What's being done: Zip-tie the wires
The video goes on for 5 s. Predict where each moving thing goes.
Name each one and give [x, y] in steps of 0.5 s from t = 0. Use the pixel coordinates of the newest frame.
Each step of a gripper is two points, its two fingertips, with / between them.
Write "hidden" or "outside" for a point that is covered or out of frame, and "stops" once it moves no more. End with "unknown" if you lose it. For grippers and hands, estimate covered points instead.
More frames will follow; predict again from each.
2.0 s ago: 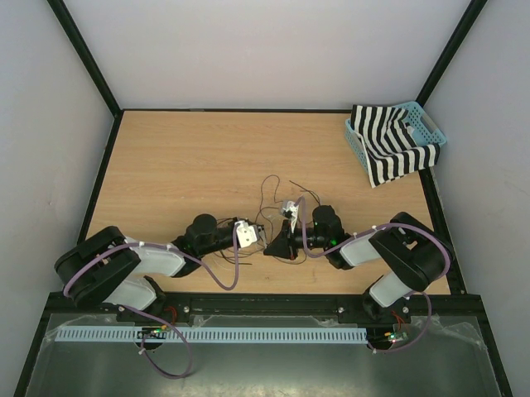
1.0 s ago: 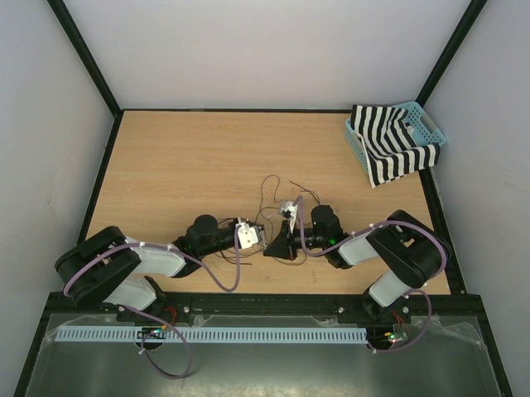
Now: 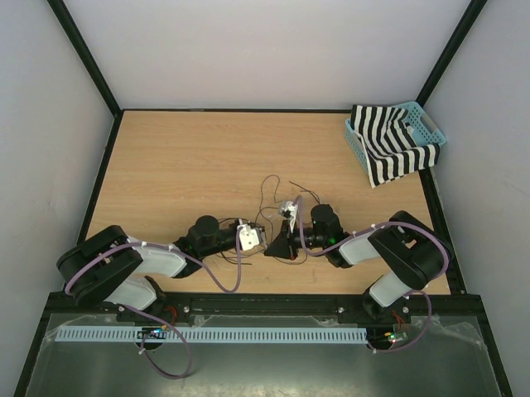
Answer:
robot's right gripper: [264, 252]/[264, 252] [264, 250]/[264, 250] [264, 248]/[264, 248] [264, 246]/[264, 246] [263, 244]/[263, 244] [264, 244]/[264, 244] [263, 242]/[263, 242] [264, 246]/[266, 243] [268, 243]/[274, 230] [261, 222]/[270, 212] [260, 229]/[266, 223]

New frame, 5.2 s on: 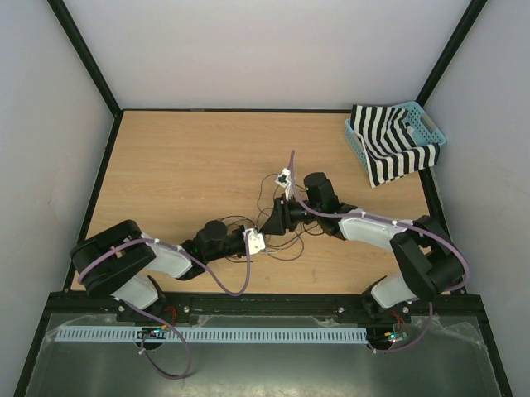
robot's right gripper: [260, 231]/[264, 227] [259, 232]/[262, 230] [260, 232]/[260, 232] [259, 227]/[259, 227] [257, 219]/[257, 219] [259, 226]/[263, 223] [259, 235]/[262, 233] [259, 237]/[259, 237] [258, 233]/[258, 233] [259, 227]/[259, 227] [257, 227]/[261, 224]

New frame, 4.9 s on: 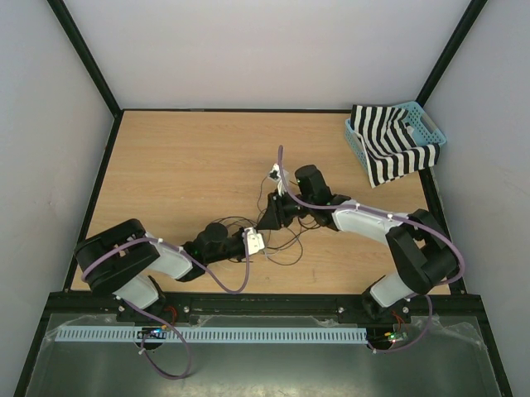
robot's left gripper: [266, 241]/[266, 242] [267, 240]/[268, 241] [266, 239]/[266, 240] [266, 240]/[266, 240] [266, 239]/[266, 240] [253, 222]/[261, 235] [252, 226]/[261, 236] [264, 233]/[272, 241] [266, 233]/[274, 240] [266, 230]/[274, 236] [267, 224]/[274, 229]
robot's right gripper: [257, 226]/[260, 224] [258, 234]/[261, 231] [259, 235]/[260, 233] [259, 235]/[261, 234] [260, 234]/[260, 234] [261, 231]/[261, 231] [266, 223]/[266, 223] stops

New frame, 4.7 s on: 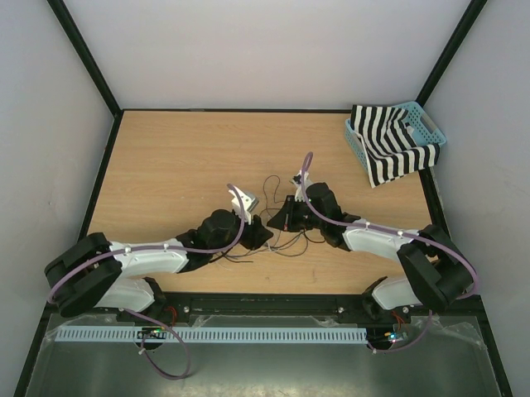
robot's left gripper: [265, 228]/[273, 233] [269, 225]/[275, 229] [271, 226]/[273, 227] [271, 228]/[271, 228] [265, 228]/[266, 229] [246, 213]/[258, 219] [184, 200]/[207, 198] [175, 207]/[198, 202] [176, 208]/[198, 203] [179, 210]/[200, 207] [195, 214]/[212, 215]
robot's right gripper: [268, 224]/[268, 224] [267, 223]/[267, 223] [267, 223]/[267, 223] [265, 218]/[265, 218] [263, 212]/[263, 212] [263, 216]/[268, 215] [243, 237]/[253, 225] [237, 252]/[244, 239] [242, 251]/[245, 246] [246, 245]/[246, 245] [256, 233]/[256, 233]

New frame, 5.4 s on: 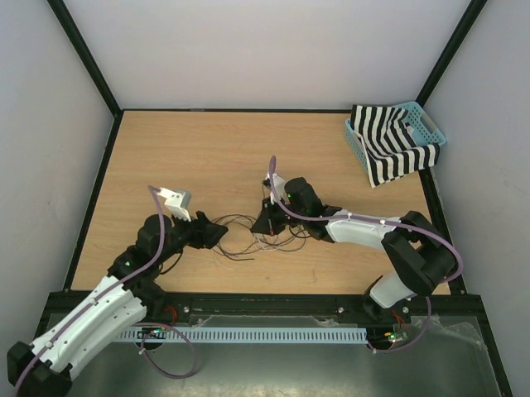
robot's left gripper: [211, 224]/[227, 228] [224, 226]/[240, 231] [240, 228]/[255, 232] [256, 232]/[266, 236] [262, 234]/[265, 235] [264, 234]/[264, 234] [260, 232]/[262, 233] [216, 212]/[227, 214] [203, 217]/[215, 217] stops
robot's right gripper: [252, 229]/[252, 229] [252, 225]/[252, 225] [257, 224]/[257, 224] [257, 222]/[257, 222] [257, 221]/[257, 221] [257, 222]/[260, 221] [256, 220]/[265, 217] [247, 229]/[256, 225] [242, 233]/[250, 229] [245, 231]/[246, 230] [245, 231]/[245, 231]

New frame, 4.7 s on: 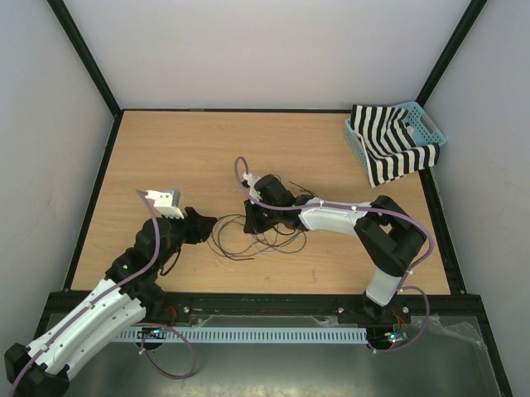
white zip tie: [256, 241] [256, 241] [258, 234] [260, 230] [261, 230] [262, 230] [263, 230] [263, 230] [263, 229] [264, 226] [264, 218]
robot's left gripper: [203, 217]/[215, 218] [203, 218]/[215, 218] [212, 221]/[223, 223] [236, 227]/[247, 230] [252, 218]/[262, 221] [253, 215]/[260, 217] [258, 216]/[262, 217] [260, 217]/[260, 218] [262, 219]/[262, 219] [264, 219]/[265, 219] [266, 222]/[267, 222]
robot's right gripper: [245, 231]/[245, 231] [245, 231]/[245, 231] [250, 221]/[250, 221] [254, 210]/[254, 210] [255, 212]/[255, 212] [255, 212]/[255, 212] [255, 211]/[255, 211] [256, 211]/[256, 211] [258, 211]/[258, 211] [260, 208]/[260, 208] [261, 200]/[261, 200]

